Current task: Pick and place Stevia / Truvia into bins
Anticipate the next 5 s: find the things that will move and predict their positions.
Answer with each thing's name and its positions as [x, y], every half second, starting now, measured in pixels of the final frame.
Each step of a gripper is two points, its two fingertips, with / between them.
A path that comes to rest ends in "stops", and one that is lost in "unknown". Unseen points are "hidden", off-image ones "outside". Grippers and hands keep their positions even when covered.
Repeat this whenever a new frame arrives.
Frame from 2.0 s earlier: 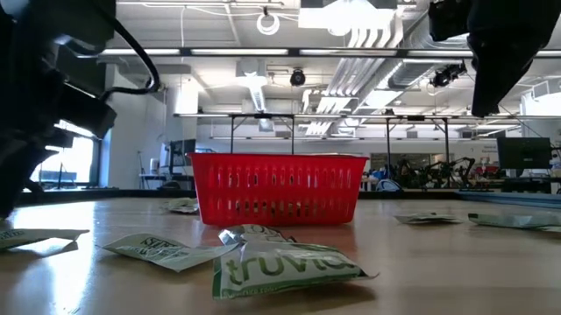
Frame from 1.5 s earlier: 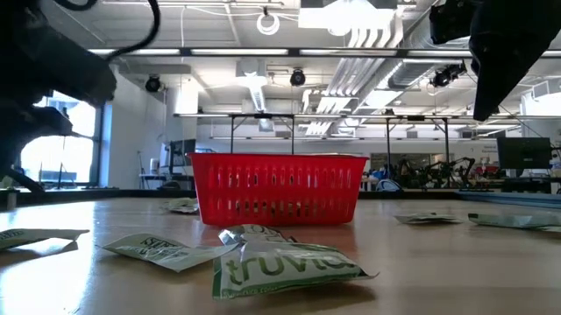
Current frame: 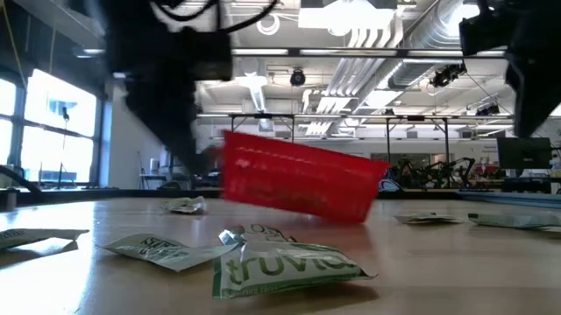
red plastic basket: [301, 178] [325, 187] [330, 189] stops
sweetener packet: [209, 157] [273, 105] hidden hidden hidden hidden hidden hidden hidden hidden hidden
green and white Truvia packet: [514, 220] [514, 220] [514, 220] [509, 220] [502, 219] [496, 219] stops
robot's left gripper: [202, 173]/[202, 173] [270, 102]/[270, 101] [304, 151]/[310, 140] [231, 124]/[237, 108] [142, 93]/[144, 79] [112, 93]/[113, 81] [116, 92]/[117, 82] [73, 97]/[79, 87] [144, 113]/[153, 109] [180, 166]/[197, 165] [184, 196]/[202, 198]
robot's right gripper: [524, 137]/[519, 137] [551, 150]/[542, 153] outside outside outside outside [448, 122]/[448, 123] [337, 124]/[346, 140] [361, 97]/[386, 131] [397, 116]/[416, 137] [385, 126]/[404, 141]

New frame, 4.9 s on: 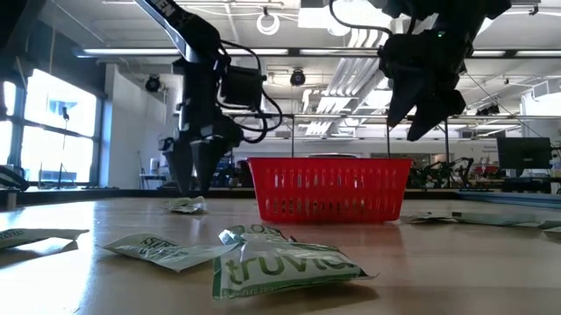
sweetener packet: [185, 204] [185, 204] [204, 154] [266, 107] hidden hidden hidden hidden hidden hidden hidden
robot's left gripper: [187, 192]/[206, 191] [184, 205]/[192, 207] [193, 169]/[194, 169] [288, 88]/[289, 85] [304, 128]/[313, 108] [236, 120]/[239, 94] [198, 108]/[198, 83] [183, 112]/[181, 89] [122, 81]/[117, 70] [72, 71]/[64, 58] [147, 161]/[138, 160]
robot's right gripper: [389, 126]/[407, 142] [375, 125]/[399, 140] [387, 131]/[409, 145] [422, 145]/[432, 154] [463, 147]/[453, 156] outside outside outside [543, 135]/[543, 135] [355, 116]/[357, 120] [397, 66]/[409, 106]

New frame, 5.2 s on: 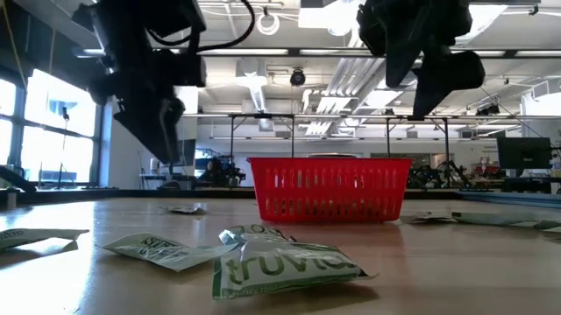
sweetener packet: [186, 210] [189, 209] [194, 209] [195, 207] [261, 92] hidden hidden hidden hidden hidden hidden
robot's left gripper: [180, 160]/[171, 161] [183, 208]/[165, 211] [203, 198]/[190, 205] [196, 218]/[185, 221] [257, 101]/[257, 101] [299, 145]/[302, 130] [181, 83]/[180, 48] [124, 76]/[121, 51] [123, 76]/[123, 53] [124, 76]/[123, 52] [115, 81]/[113, 62]
robot's right gripper: [392, 85]/[417, 117] [416, 88]/[425, 117] [438, 96]/[442, 120] [454, 102]/[454, 122] outside/[542, 113] outside outside/[558, 114] outside outside outside outside

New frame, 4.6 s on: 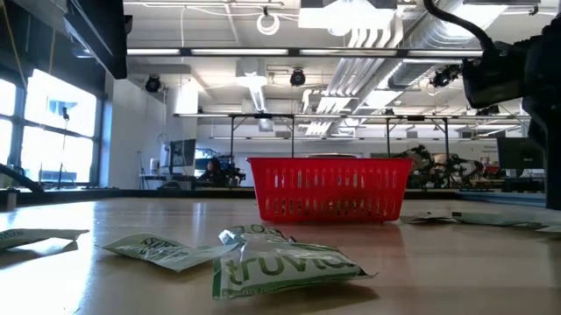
sweetener packet: [549, 223] [550, 223] [499, 189] [422, 138] hidden hidden hidden hidden hidden hidden hidden
sweetener packet: hidden hidden hidden hidden hidden hidden hidden [5, 219] [111, 190] [288, 143] hidden
robot's left gripper: [123, 77]/[122, 54] [115, 81]/[113, 61] [117, 83]/[115, 65] [113, 86]/[110, 72] [4, 78]/outside outside outside outside [117, 164]/[112, 164] [282, 122]/[277, 118] [180, 112]/[178, 94]
robot's right gripper: [559, 210]/[559, 214] outside outside [337, 126]/[338, 127] [328, 119]/[346, 142] [449, 82]/[427, 131] [514, 102]/[474, 141] [513, 124]/[478, 150] [532, 141]/[510, 143] [547, 134]/[525, 134] [544, 166]/[516, 172]

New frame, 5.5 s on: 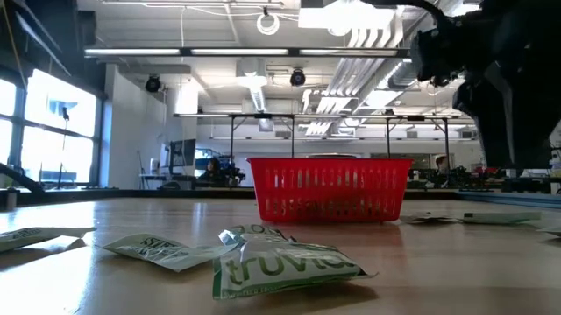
green and white Truvia packet: [501, 218] [502, 218] [504, 218] [471, 194] [352, 111] hidden hidden hidden hidden hidden hidden
pale green Stevia packet: [38, 236] [38, 236] [38, 236] [38, 236] [38, 236] [38, 236] [38, 236] [38, 236] [46, 233] [117, 212] [233, 117]
robot's left gripper: [81, 74]/[74, 49] [51, 74]/[44, 56] [52, 80]/[48, 65] [51, 80]/[47, 66] [43, 92]/[40, 78] outside outside outside outside/[3, 260] [100, 229]/[101, 231] [221, 129]/[222, 128]
robot's right gripper: [517, 164]/[492, 168] [528, 216]/[495, 209] [512, 236]/[485, 225] [502, 225]/[501, 225] [356, 135]/[357, 138] [358, 112]/[373, 131] [417, 101]/[440, 114] [416, 101]/[440, 114] [414, 103]/[439, 115] [458, 104]/[478, 112] outside

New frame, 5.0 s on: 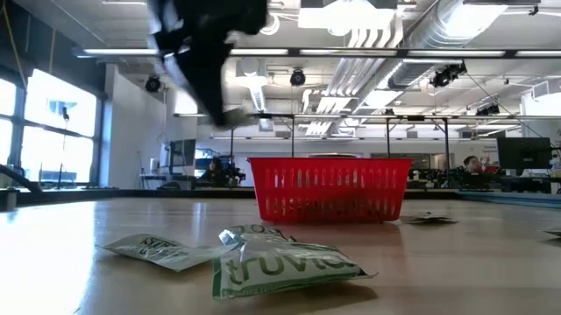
sweetener packet: [554, 230] [554, 230] [554, 230] [554, 230] [548, 230] [541, 231] [535, 231] stops
robot's left gripper: [221, 129]/[222, 128] [299, 138]/[306, 131] [185, 129]/[180, 120] [101, 136]/[86, 133] outside outside outside outside outside outside outside
robot's right gripper: outside outside outside outside outside outside [391, 117]/[391, 118] [350, 113]/[358, 125] [430, 106]/[442, 120] [485, 106]/[490, 109] [488, 106]/[486, 103]

